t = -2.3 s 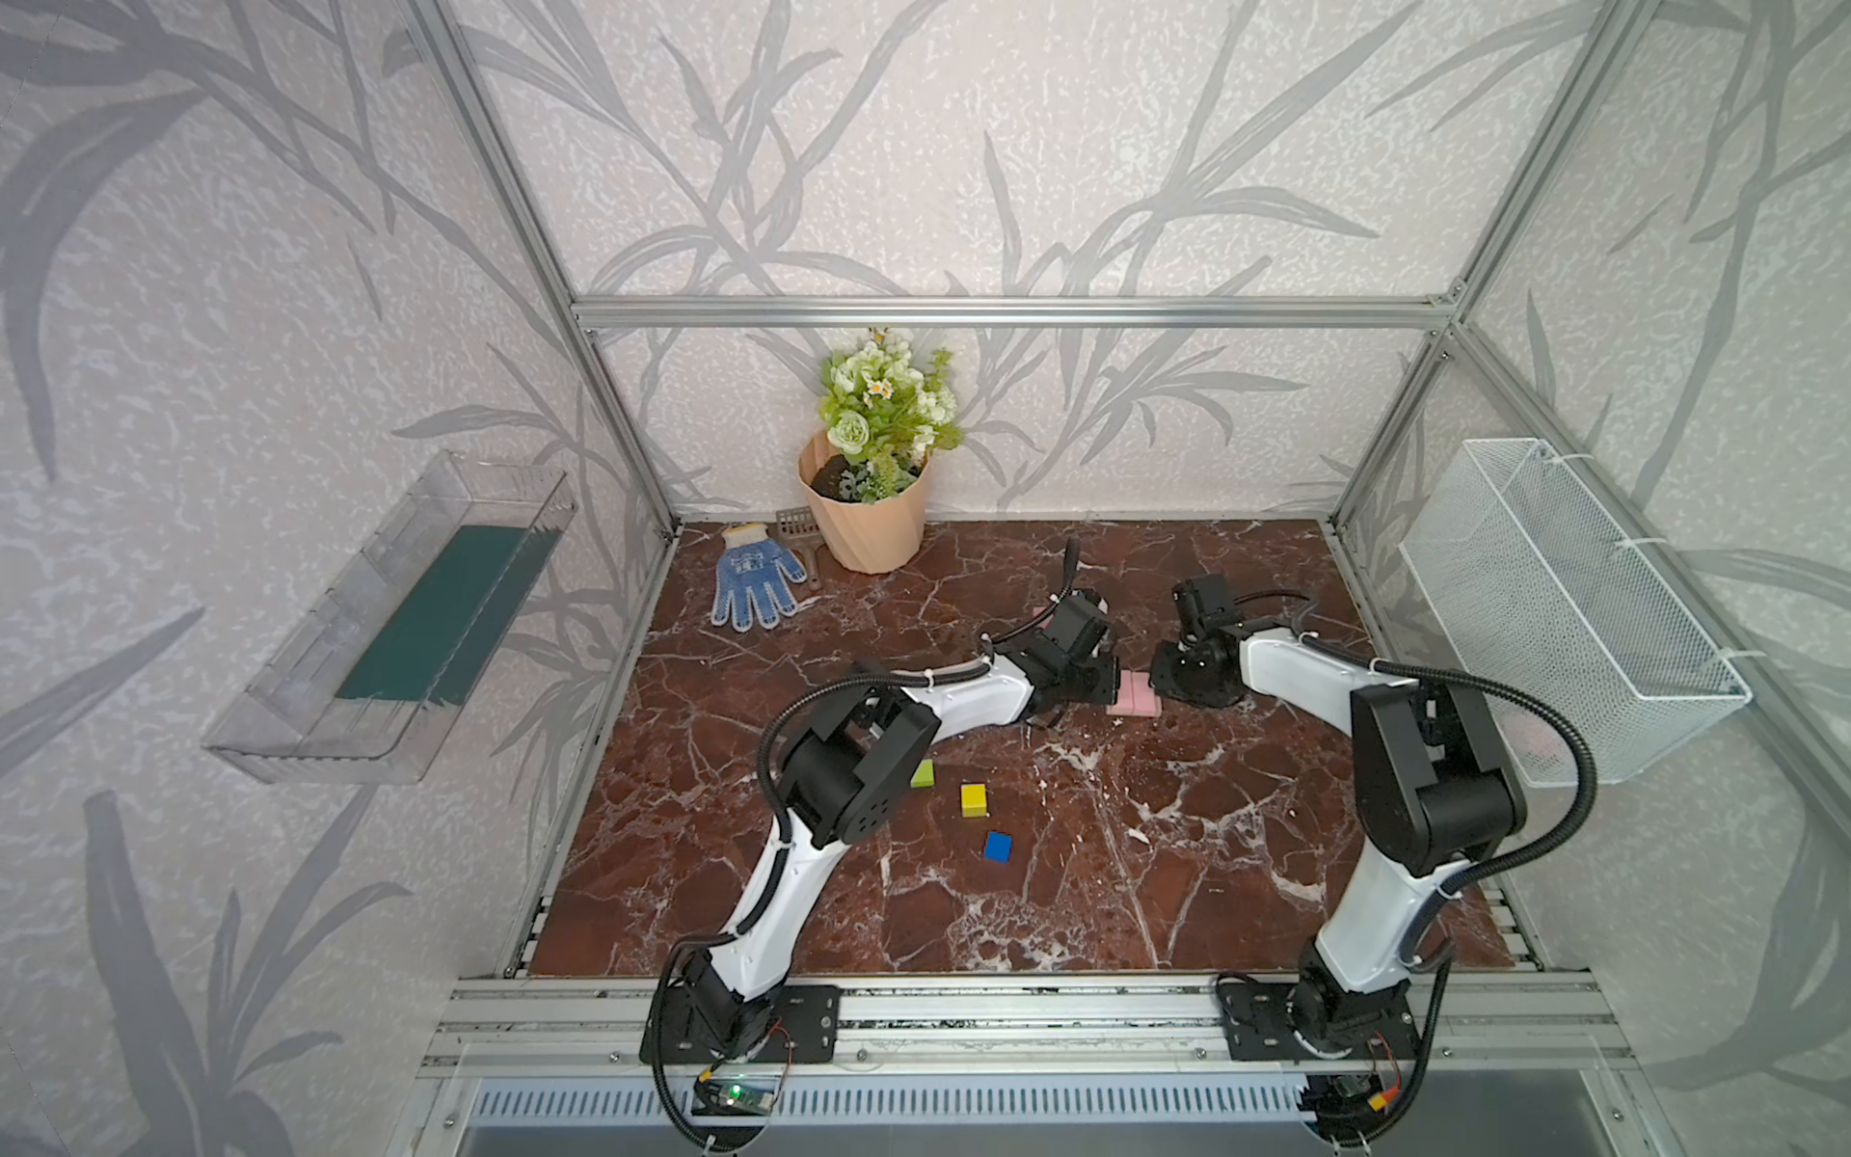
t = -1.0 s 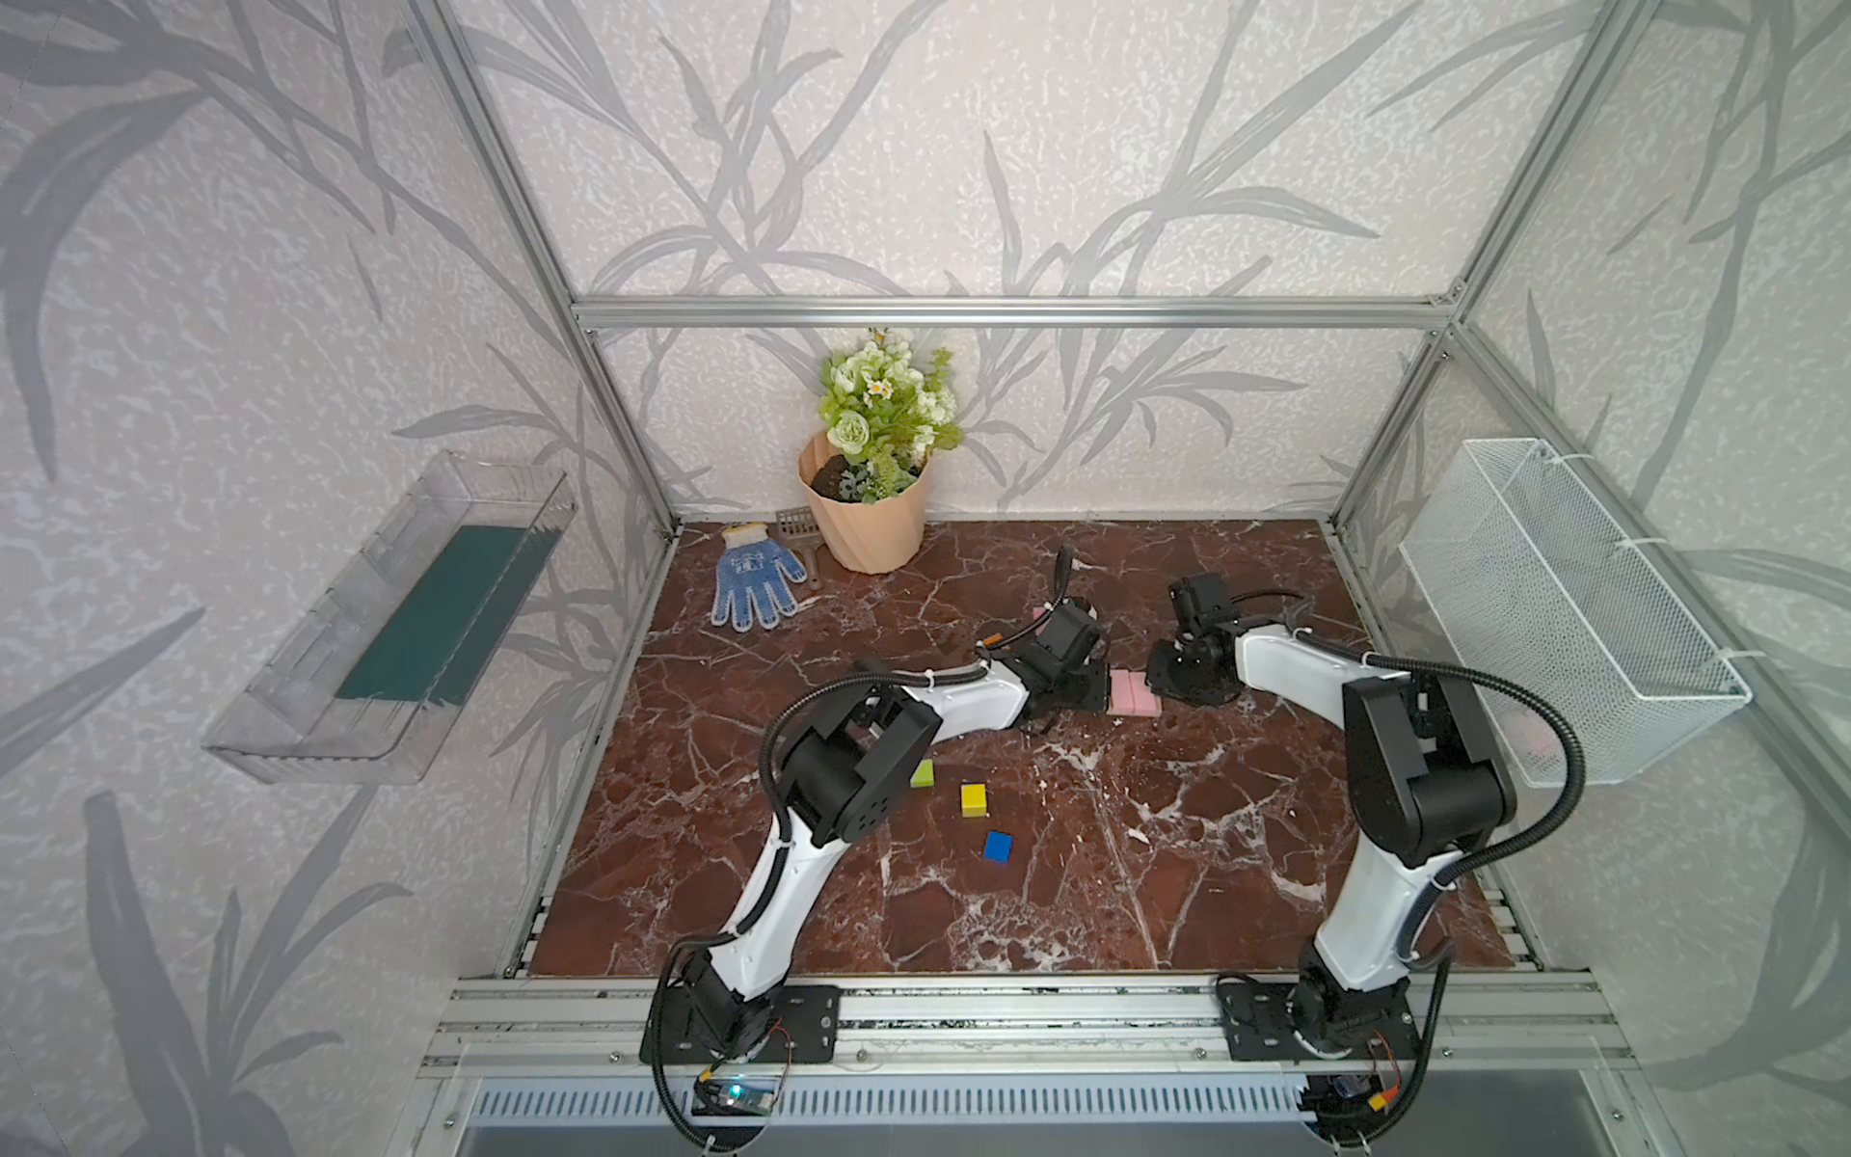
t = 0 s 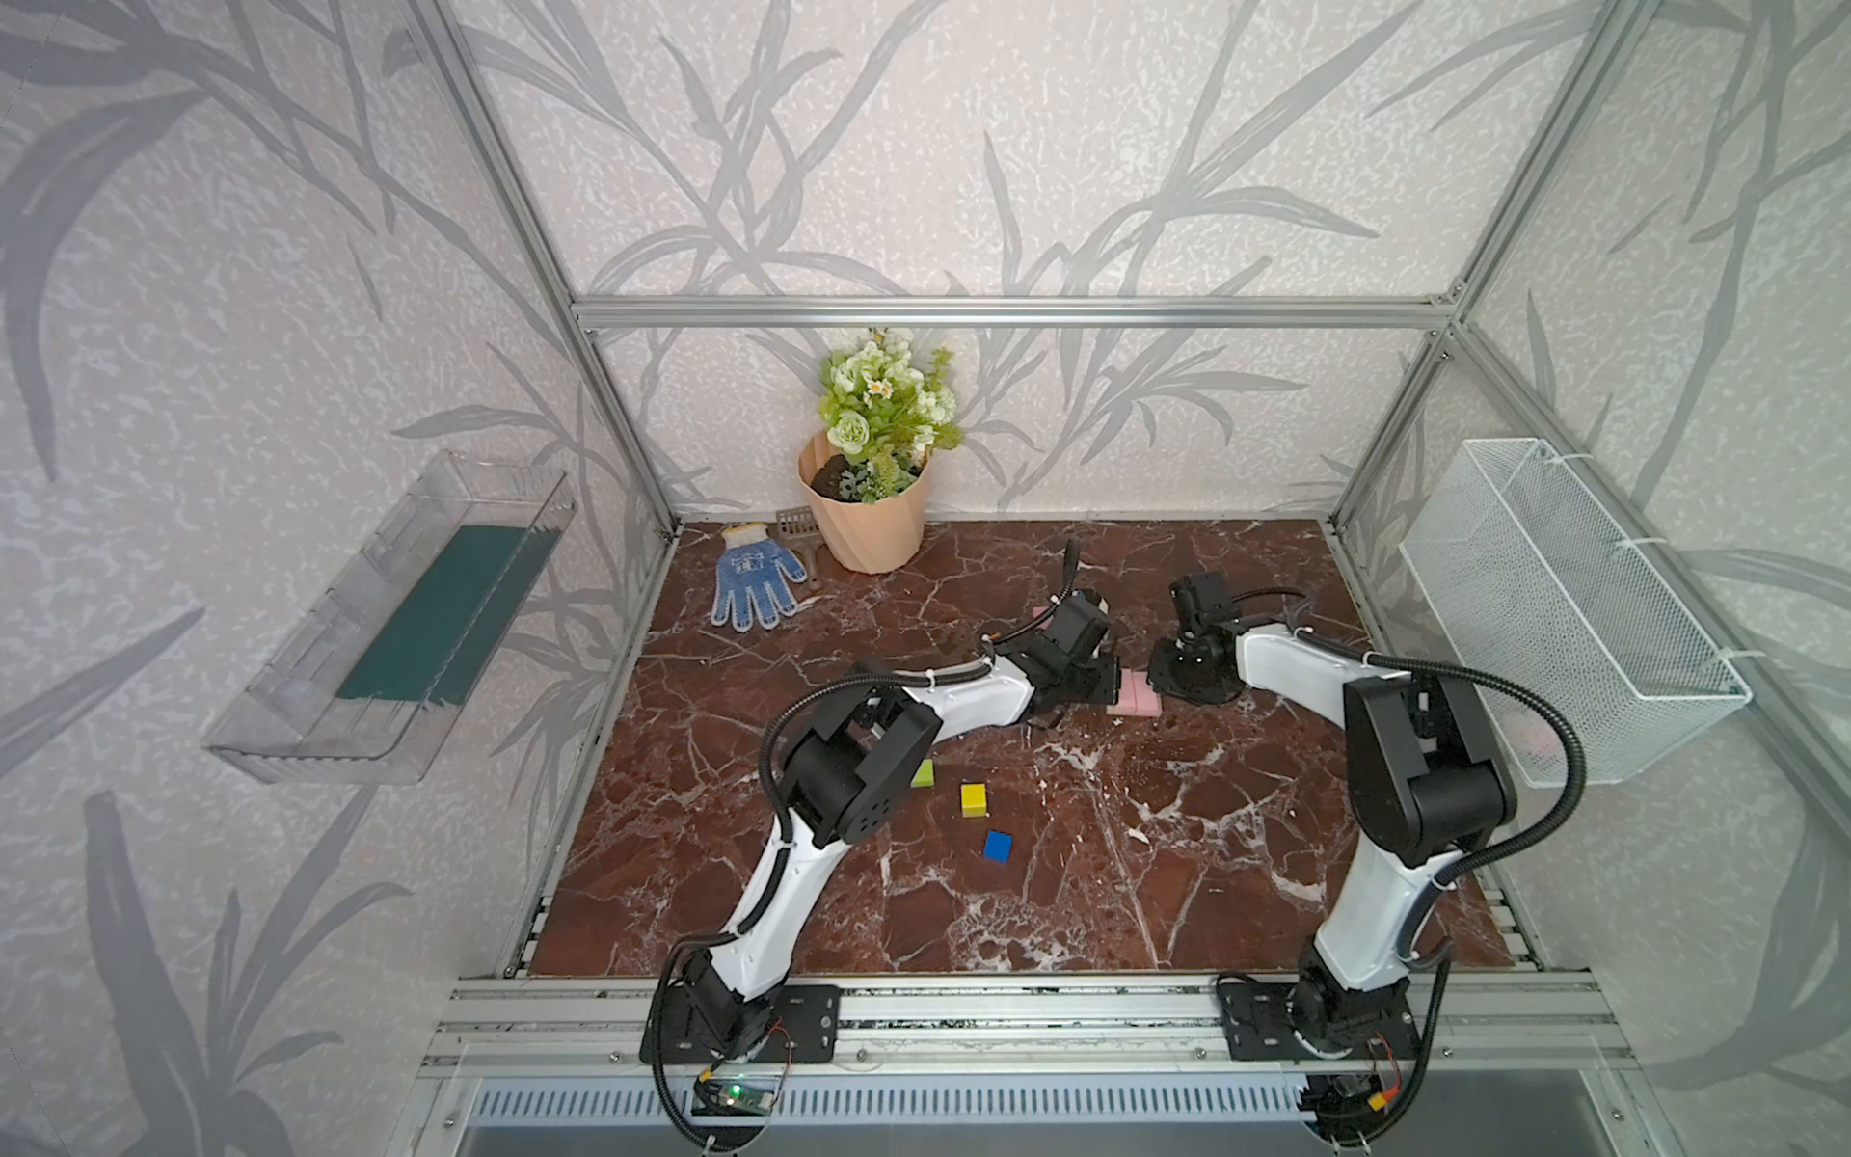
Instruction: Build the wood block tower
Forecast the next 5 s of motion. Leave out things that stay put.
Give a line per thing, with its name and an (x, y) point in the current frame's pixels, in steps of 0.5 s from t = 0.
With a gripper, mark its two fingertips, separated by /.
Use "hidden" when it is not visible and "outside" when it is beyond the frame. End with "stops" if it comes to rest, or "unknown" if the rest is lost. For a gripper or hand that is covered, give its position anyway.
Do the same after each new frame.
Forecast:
robot's left gripper: (1119, 671)/(1130, 672) (1110, 670)/(1121, 671) (938, 621)/(957, 619) (824, 689)/(843, 683) (805, 676)/(837, 667) stops
robot's right gripper: (1157, 683)/(1173, 688) (1169, 669)/(1190, 676) (1119, 632)/(1155, 638) (1026, 611)/(1059, 608) (1036, 635)/(1069, 628) (1066, 633)/(1098, 630) (1047, 634)/(1081, 633) (1030, 615)/(1066, 618) stops

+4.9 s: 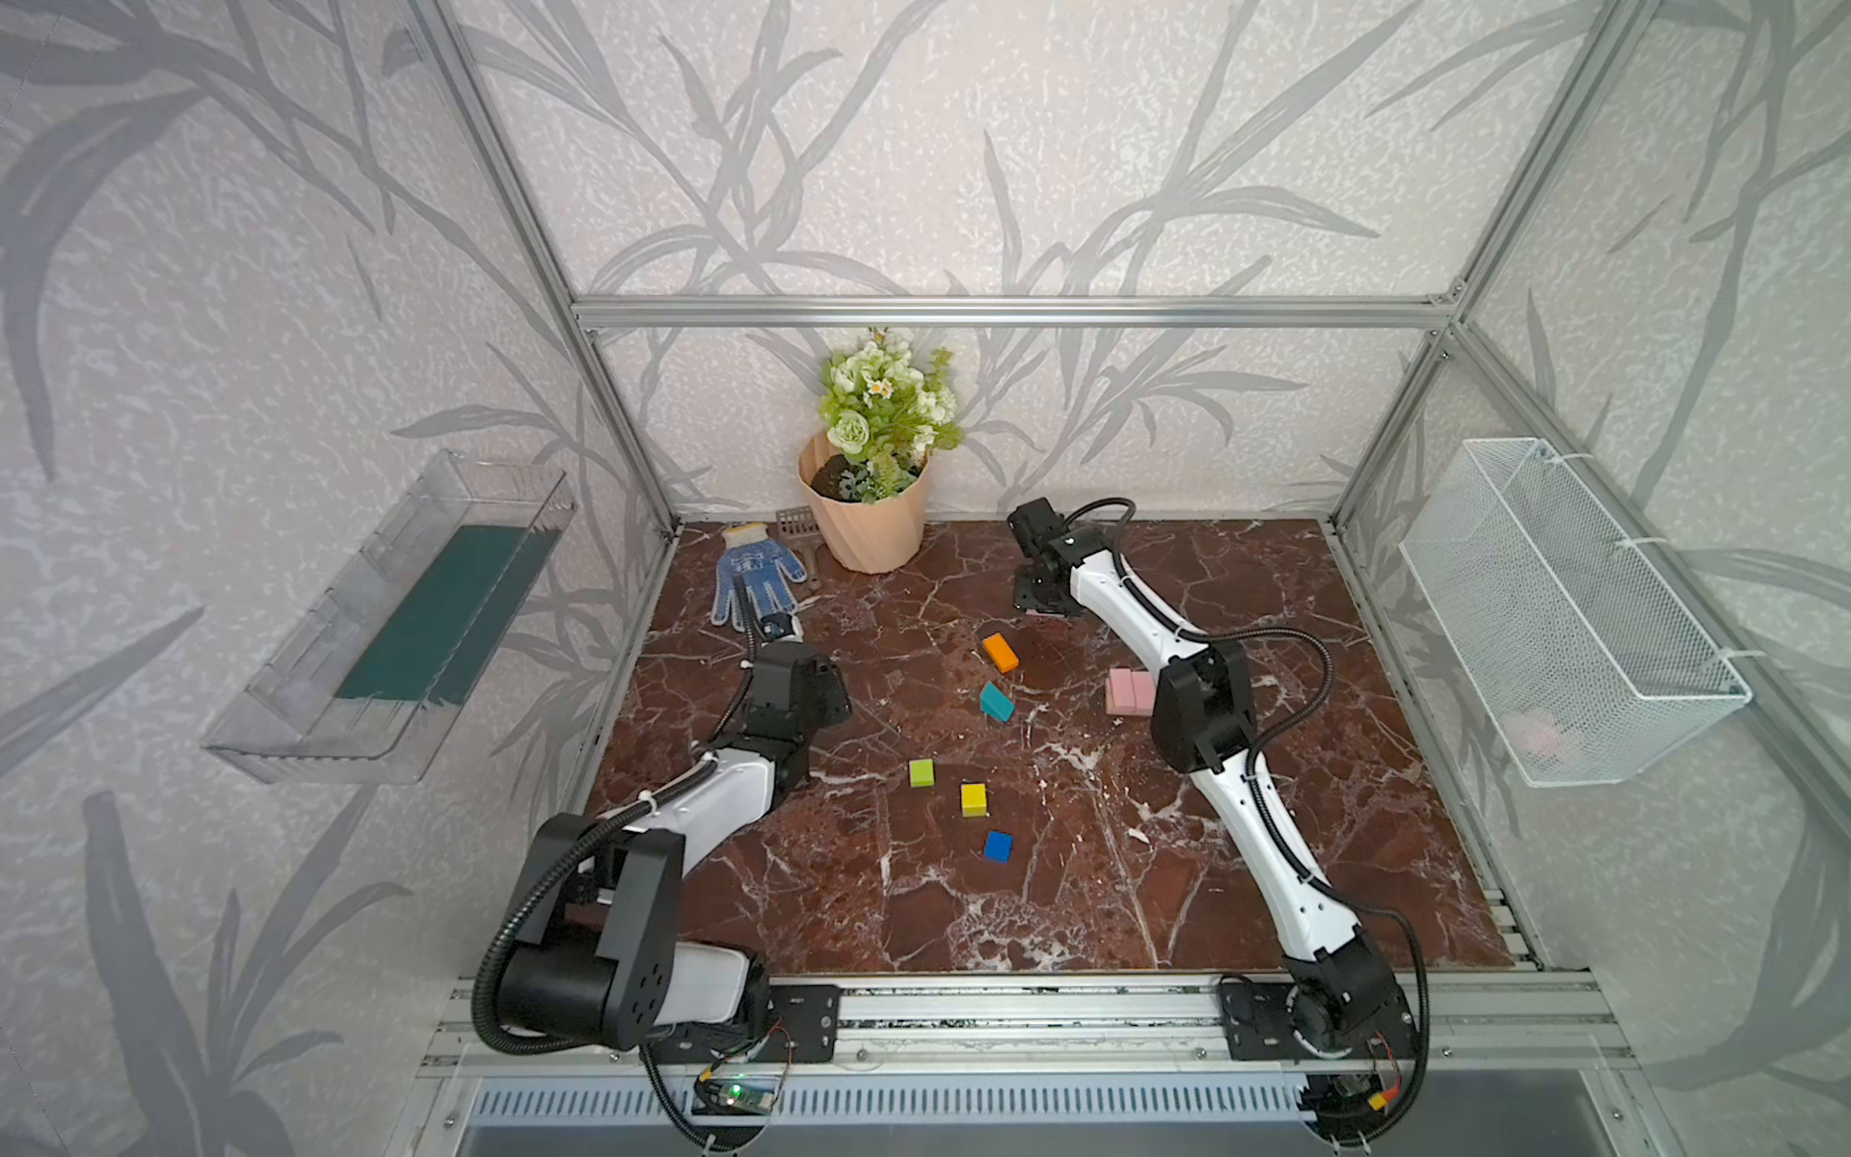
robot's right gripper: (1022, 603)/(1058, 606) (1034, 617)/(1072, 617) (1105, 647)/(1148, 645) (1116, 657)/(1159, 655) (1111, 664)/(1152, 663) stops

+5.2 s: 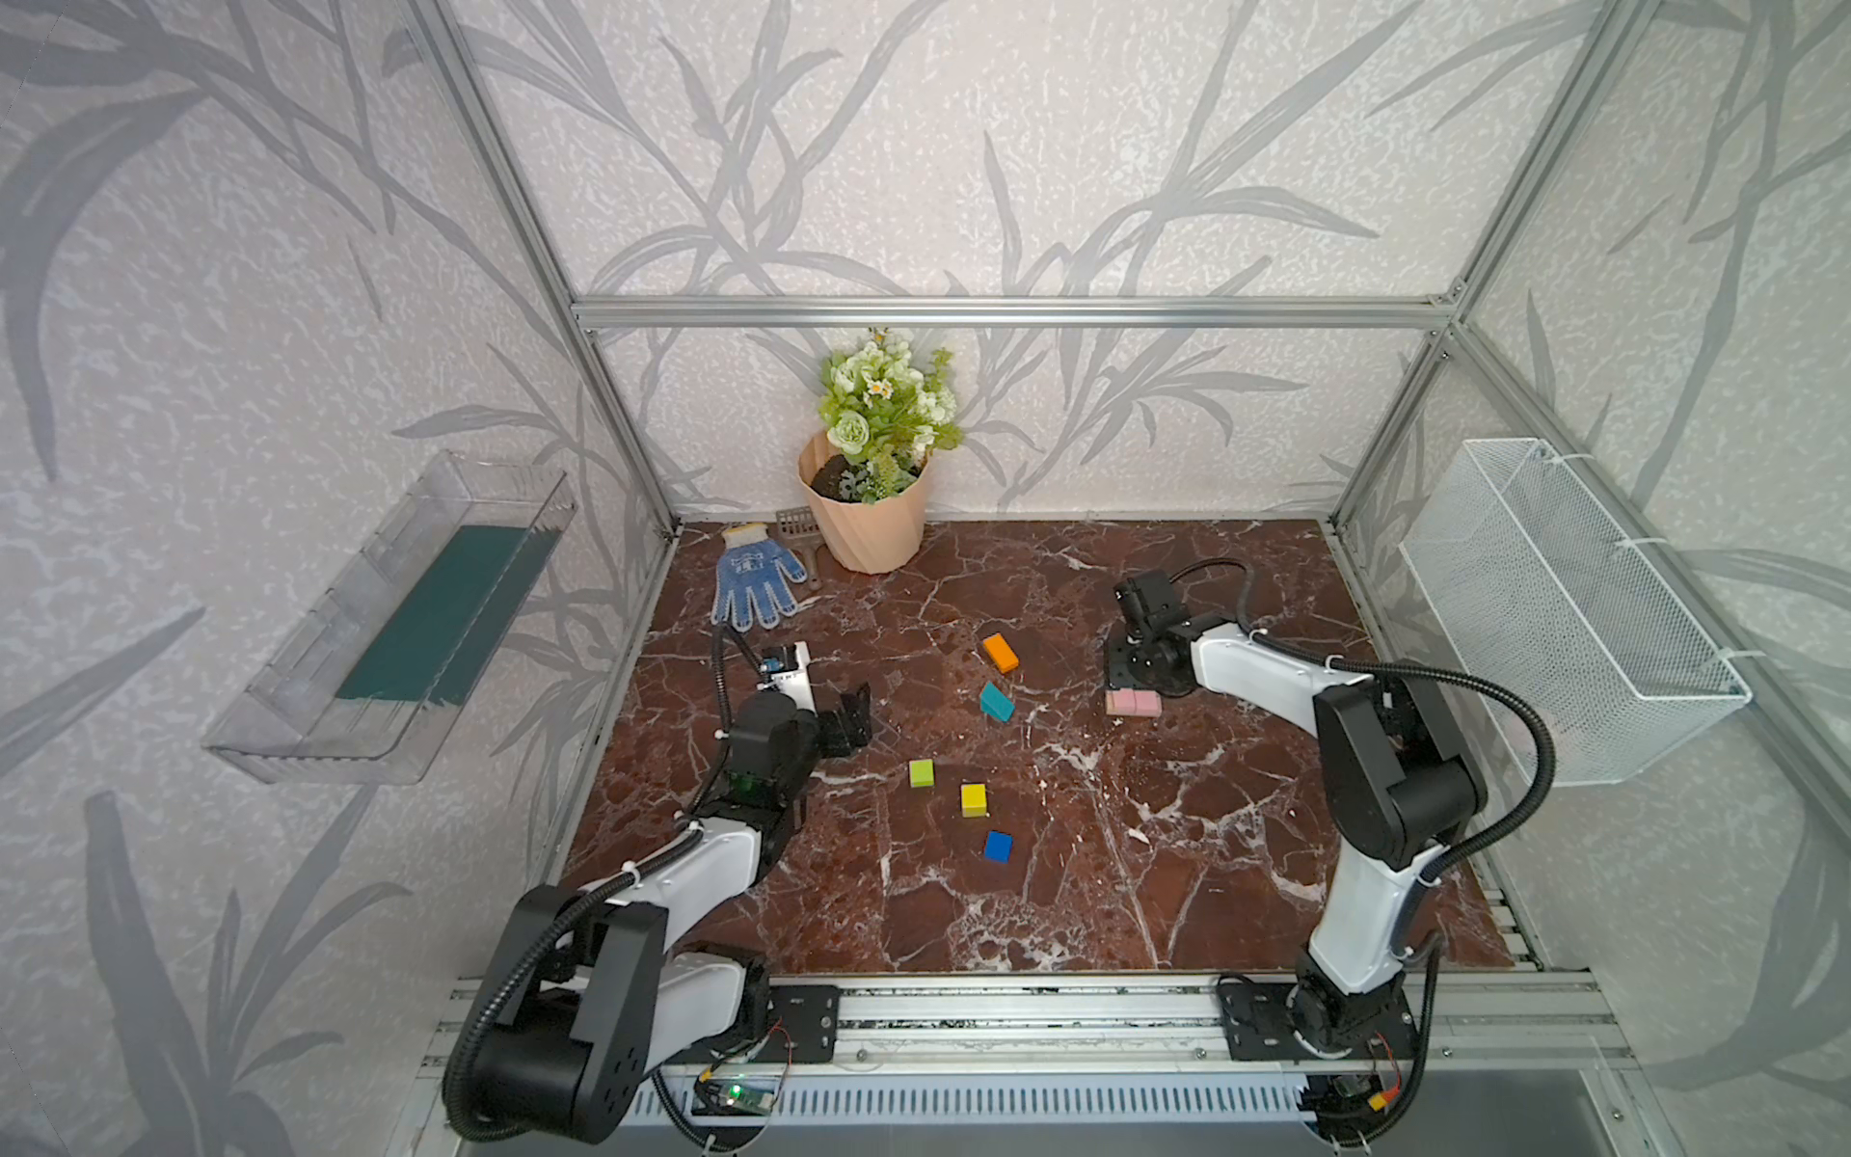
robot's right gripper: (1112, 670)/(1151, 671) (1112, 670)/(1152, 671) (1110, 673)/(1159, 675) (1111, 671)/(1159, 673) (1113, 672)/(1157, 673) (1112, 676)/(1154, 677) (1111, 675)/(1156, 677) (1117, 656)/(1170, 658) (1081, 662)/(1131, 661) (997, 644)/(1035, 642) (997, 667)/(1029, 663)

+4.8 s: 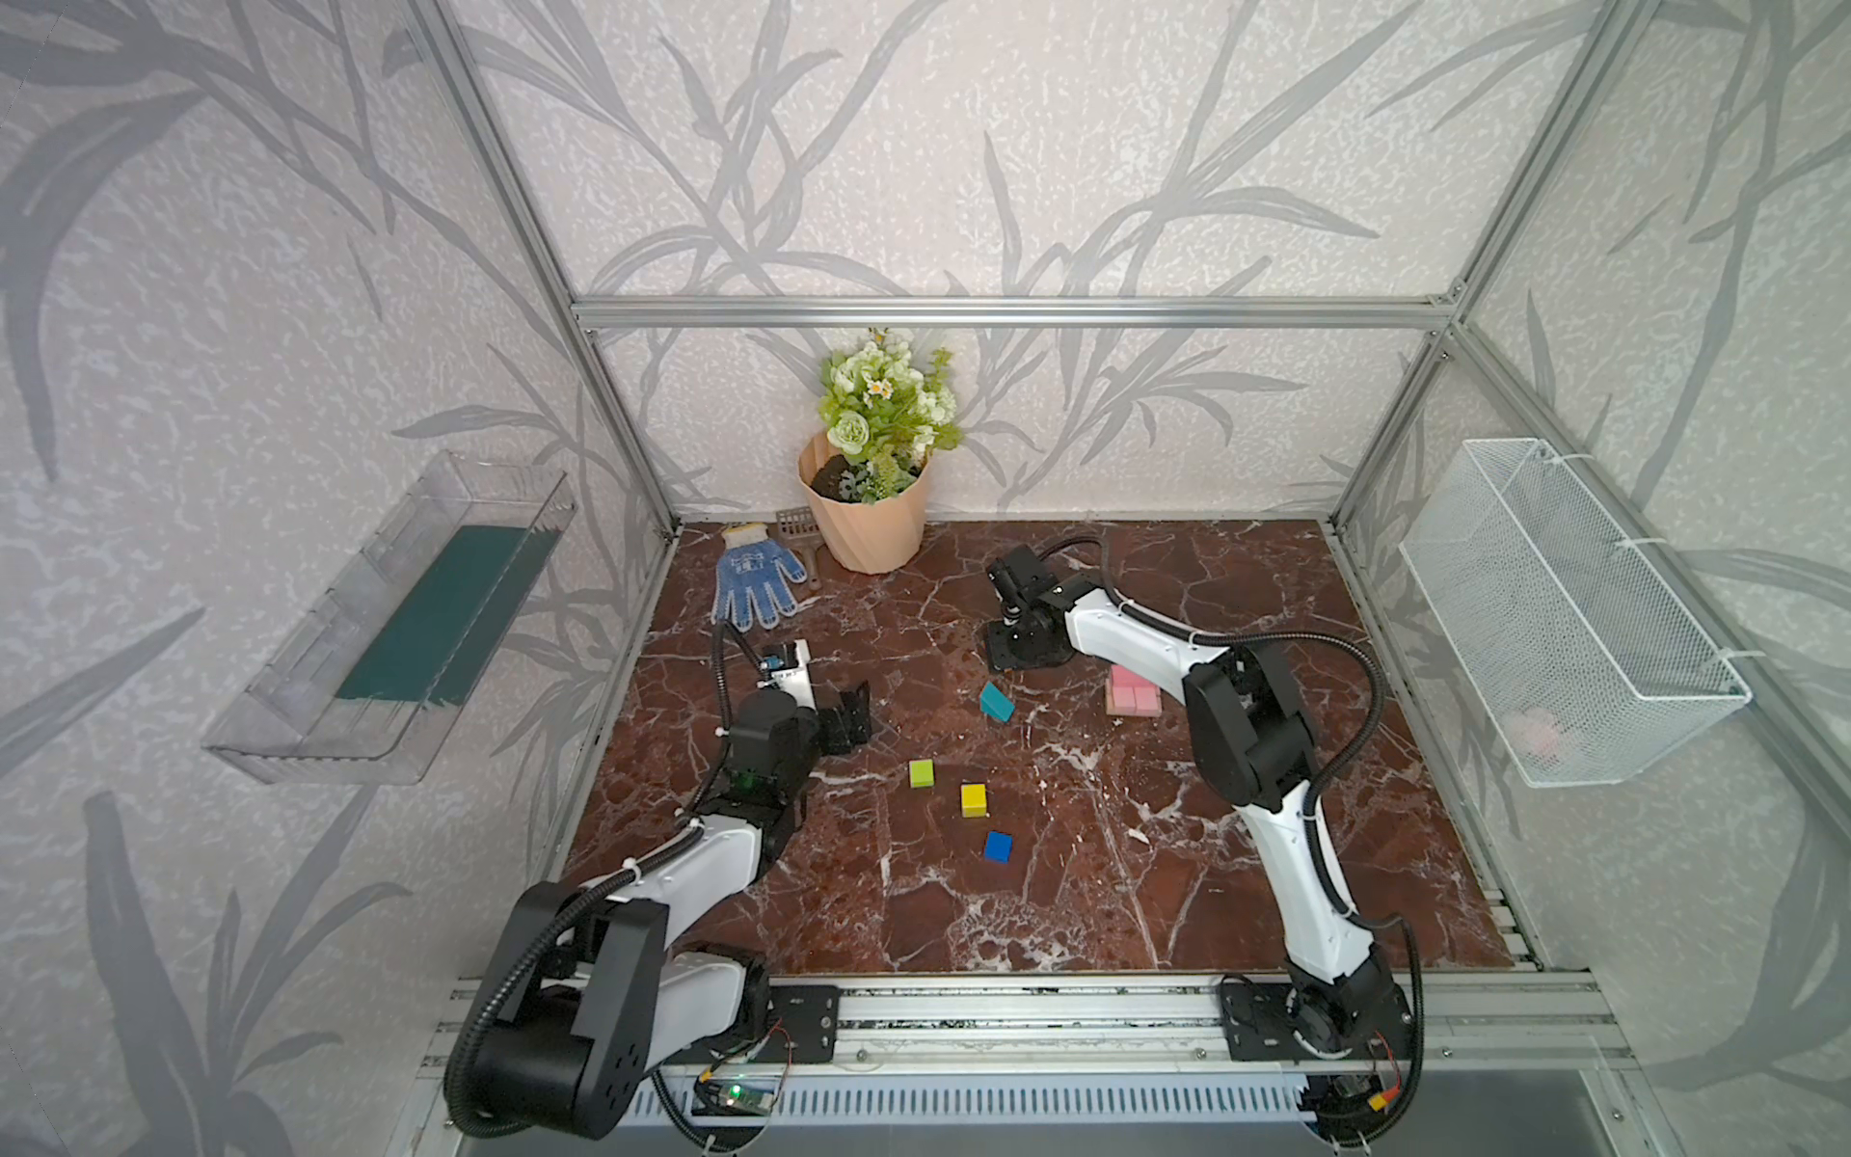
robot's right gripper: (988, 660)/(1024, 656) (1010, 668)/(1039, 664) (1026, 655)/(1054, 653) (1002, 674)/(1044, 670) (976, 654)/(1024, 649) (983, 649)/(1021, 645) (991, 655)/(1027, 652) (1072, 637)/(1115, 637) (1153, 699)/(1199, 703) (1129, 699)/(1172, 703) (1115, 693)/(1155, 696)

